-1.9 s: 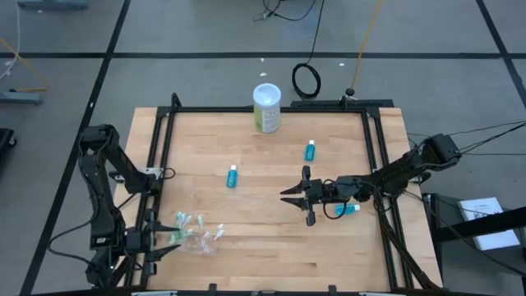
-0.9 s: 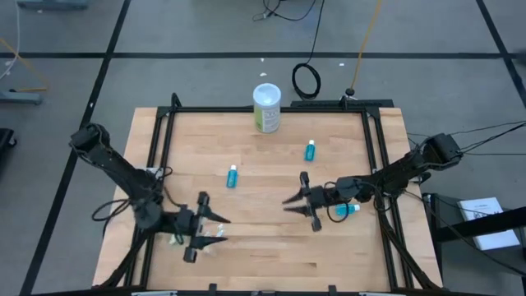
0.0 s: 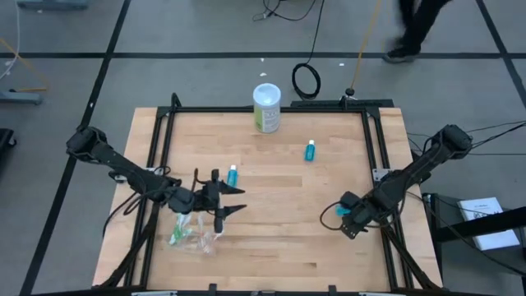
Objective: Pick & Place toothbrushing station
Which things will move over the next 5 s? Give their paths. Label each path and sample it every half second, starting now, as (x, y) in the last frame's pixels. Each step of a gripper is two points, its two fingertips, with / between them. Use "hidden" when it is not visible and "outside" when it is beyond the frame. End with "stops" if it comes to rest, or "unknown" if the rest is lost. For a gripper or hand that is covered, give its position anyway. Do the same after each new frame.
small blue mouthwash bottle: (347, 209) (345, 207) (339, 196) (338, 196) (337, 195) (338, 196) (334, 197) (330, 197) (307, 189) (295, 187) (291, 191)
robot's left gripper: (245, 192)/(247, 205) (245, 190)/(247, 204) (245, 190)/(247, 204) (245, 192)/(246, 205) (245, 192)/(246, 205) (245, 192)/(246, 205) (245, 192)/(246, 206) (245, 192)/(246, 206) (247, 190)/(248, 203) (263, 187)/(265, 197) (281, 187)/(283, 197)
robot's right gripper: (352, 223)/(357, 217) (352, 207)/(358, 204) (348, 190)/(354, 187) (339, 176)/(343, 173) (319, 183)/(322, 177) (340, 199)/(345, 194) (336, 203)/(342, 197) (337, 202)/(342, 197) (308, 196)/(310, 189) (295, 192)/(297, 184) (290, 199)/(291, 190)

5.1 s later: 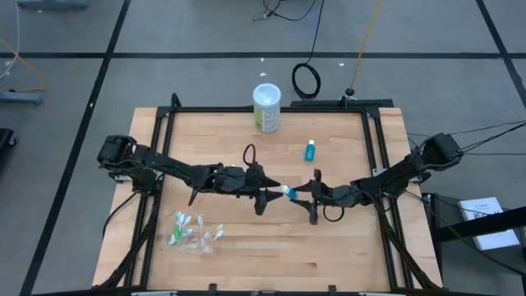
small blue mouthwash bottle: (290, 192) (290, 193) (290, 193) (290, 193) (290, 193) (291, 193) (290, 194) (288, 194) (282, 196) (268, 198) (237, 210)
robot's left gripper: (280, 185)/(283, 195) (284, 185)/(286, 196) (285, 184)/(287, 195) (285, 181)/(287, 192) (286, 182)/(287, 194) (286, 185)/(287, 193) (287, 187)/(287, 193) (280, 186)/(280, 192) (280, 188)/(280, 194) (278, 191)/(278, 196) (234, 199)/(233, 206)
robot's right gripper: (290, 199)/(291, 190) (290, 200)/(291, 191) (290, 200)/(291, 191) (290, 200)/(291, 191) (290, 200)/(291, 191) (290, 200)/(291, 191) (290, 200)/(291, 191) (289, 201)/(290, 192) (289, 204)/(289, 194) (290, 210)/(289, 193) (290, 211)/(290, 195)

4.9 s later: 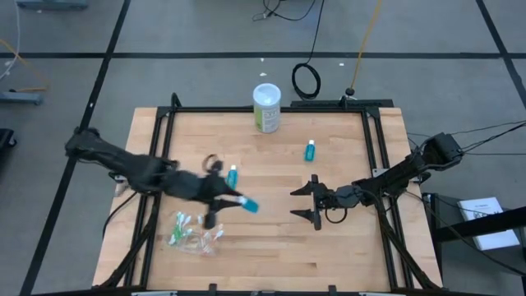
small blue mouthwash bottle: (249, 204) (197, 232) (188, 244) (189, 250) (186, 243) (183, 246) (184, 246) (186, 246) stops
robot's left gripper: (246, 195)/(245, 201) (190, 227)/(188, 233) (183, 239)/(182, 246) (183, 243)/(183, 249) (182, 238)/(182, 244) (181, 239)/(181, 245) (181, 239)/(182, 245) (185, 239)/(186, 244) (185, 234)/(188, 247) (188, 235)/(190, 248) (197, 216)/(198, 230)

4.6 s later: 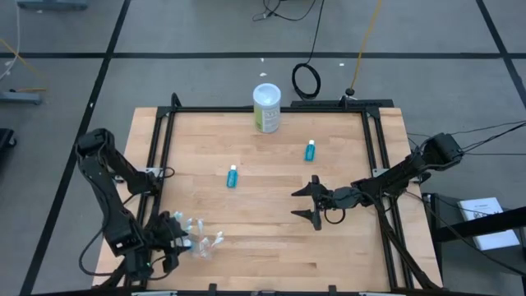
small blue mouthwash bottle: (310, 150) (310, 150) (310, 150) (310, 150) (310, 150) (305, 154) (297, 160) (288, 167) (279, 177) (270, 188) (270, 189)
robot's left gripper: (188, 234)/(191, 247) (198, 213)/(199, 228) (203, 208)/(205, 223) (231, 204)/(233, 219) (247, 183)/(253, 194) (249, 187)/(255, 198) (249, 189)/(254, 200) (250, 189)/(255, 200) (252, 184)/(259, 193) (256, 179)/(263, 187) (267, 186)/(272, 195)
robot's right gripper: (291, 211)/(292, 196) (289, 204)/(291, 189) (288, 195)/(291, 182) (309, 158)/(320, 151) (307, 155)/(317, 149) (306, 156)/(316, 151) (305, 162)/(311, 157) (285, 170)/(289, 165) (269, 192)/(271, 184) stops

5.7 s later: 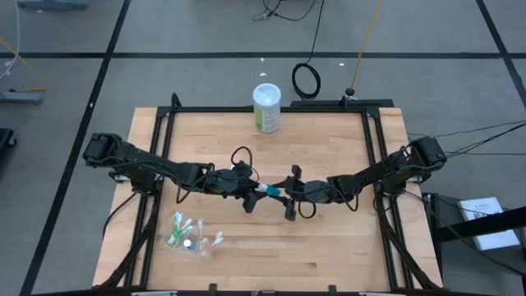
small blue mouthwash bottle: (270, 190) (270, 191) (270, 192) (271, 192) (270, 193) (259, 202) (234, 224) (199, 246) (186, 245) (176, 245) (179, 244)
robot's left gripper: (262, 185)/(267, 194) (263, 186)/(265, 190) (263, 184)/(267, 192) (263, 185)/(267, 192) (264, 186)/(266, 190) (257, 185)/(258, 189) (228, 214)/(227, 219) (194, 236)/(192, 242) (175, 234)/(174, 240) (172, 240)/(171, 246) (175, 241)/(175, 247)
robot's right gripper: (270, 194)/(271, 186) (270, 194)/(272, 186) (271, 197)/(272, 189) (271, 197)/(272, 189) (271, 197)/(272, 189) (272, 206)/(272, 194) (276, 211)/(278, 197) stops

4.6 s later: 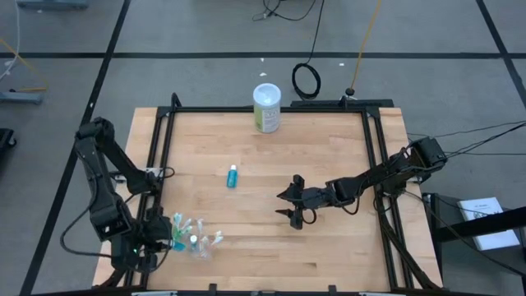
small blue mouthwash bottle: (176, 245) (180, 244) (183, 246) (185, 247) stops
robot's left gripper: (172, 241)/(171, 247) (176, 241)/(175, 247) (183, 242)/(183, 248) (188, 241)/(188, 250) (188, 242)/(189, 253) (206, 242)/(204, 254) (237, 182)/(240, 192) (234, 159)/(243, 165) (230, 166)/(239, 171) (231, 165)/(235, 168) (249, 154)/(252, 157)

